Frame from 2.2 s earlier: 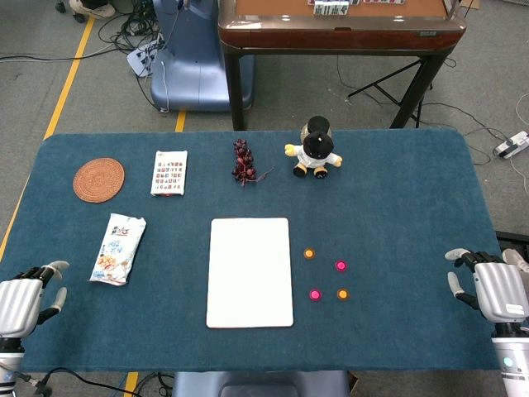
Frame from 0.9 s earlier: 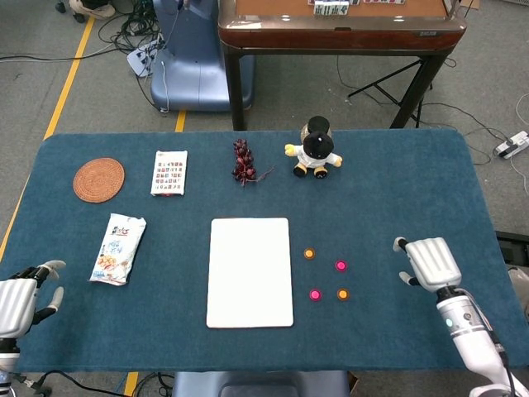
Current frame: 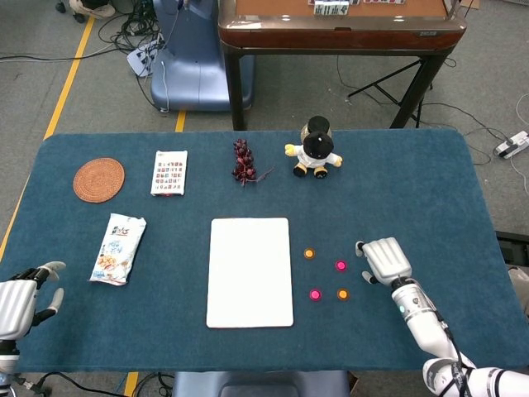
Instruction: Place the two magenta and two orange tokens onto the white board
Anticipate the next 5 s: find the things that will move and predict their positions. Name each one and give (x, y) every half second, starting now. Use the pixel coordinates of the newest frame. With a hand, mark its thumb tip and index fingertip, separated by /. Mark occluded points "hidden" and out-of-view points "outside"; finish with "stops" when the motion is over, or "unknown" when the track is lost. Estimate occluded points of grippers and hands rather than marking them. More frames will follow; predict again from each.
magenta round token: (341, 265) (341, 265) (341, 265) (341, 265) (338, 265) (322, 268) (286, 276) (266, 290) stops
left robot hand: (60, 289)/(65, 265) (60, 289)/(65, 265) (60, 290)/(65, 266) (60, 290)/(65, 266) (59, 290)/(64, 266) (53, 288)/(57, 265) (31, 285)/(33, 263) (17, 285)/(18, 262) (18, 286)/(20, 263) (23, 286)/(24, 264) (25, 287)/(26, 264)
right robot hand: (364, 273)/(358, 254) (354, 274)/(348, 256) (346, 273)/(340, 256) (341, 273)/(337, 257) (338, 272)/(335, 258) (322, 274)/(318, 261) (288, 284)/(281, 270) (272, 296)/(261, 281) (286, 296)/(265, 269) (318, 304)/(301, 278) (327, 307)/(312, 284)

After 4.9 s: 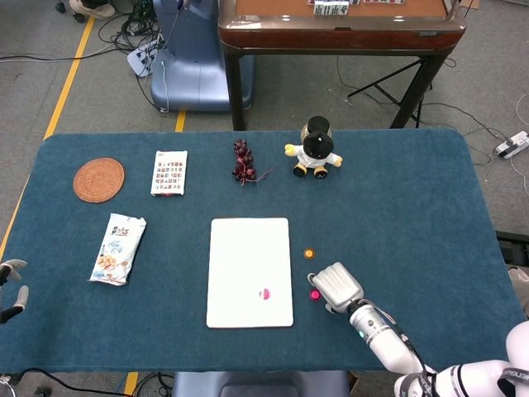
magenta round token: (315, 294) (315, 294) (315, 294) (317, 296) (295, 290) (262, 287) (245, 289) (242, 294) stops
right robot hand: (327, 307)/(312, 284) (323, 307)/(310, 286) (320, 304)/(310, 288) (320, 304)/(312, 289) (300, 298)/(290, 284) (267, 295)/(257, 281) (251, 296)/(240, 280) (258, 294)/(237, 267) (313, 293)/(296, 266) (342, 301)/(327, 276) (348, 304)/(335, 283)

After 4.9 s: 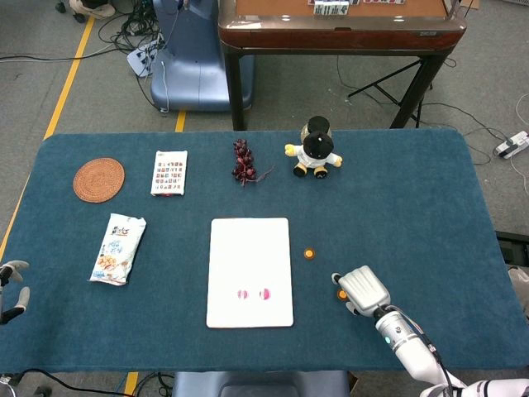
orange round token: (342, 294) (342, 294) (342, 294) (339, 291) (321, 271) (293, 249) (278, 245) stops
right robot hand: (348, 304)/(335, 282) (348, 304)/(337, 285) (347, 304)/(338, 287) (341, 299)/(334, 284) (323, 278)/(316, 263) (295, 257)/(289, 243) (281, 252)/(274, 238) (281, 253)/(266, 223) (304, 256)/(293, 230) (318, 262)/(309, 241) (317, 263)/(309, 245)

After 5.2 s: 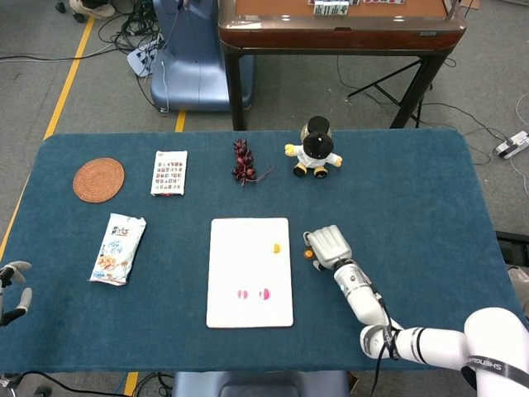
orange round token: (309, 253) (308, 252) (297, 244) (276, 240) (261, 243) (257, 250) stops
left robot hand: (29, 289)/(31, 266) (26, 289)/(29, 265) (26, 289)/(28, 265) (23, 288)/(25, 267) (21, 288)/(23, 272) (21, 288)/(23, 275) (23, 289)/(27, 275) (33, 290)/(37, 273) (47, 293)/(51, 273) (59, 296)/(65, 276) (67, 298)/(74, 277)
right robot hand: (315, 262)/(308, 245) (310, 259)/(304, 246) (299, 251)/(293, 238) (278, 246)/(272, 233) (262, 250)/(256, 237) (259, 255)/(247, 234) (265, 255)/(251, 230) (314, 251)/(304, 228) (389, 262)/(386, 240) (454, 280)/(460, 258) (479, 283)/(489, 262)

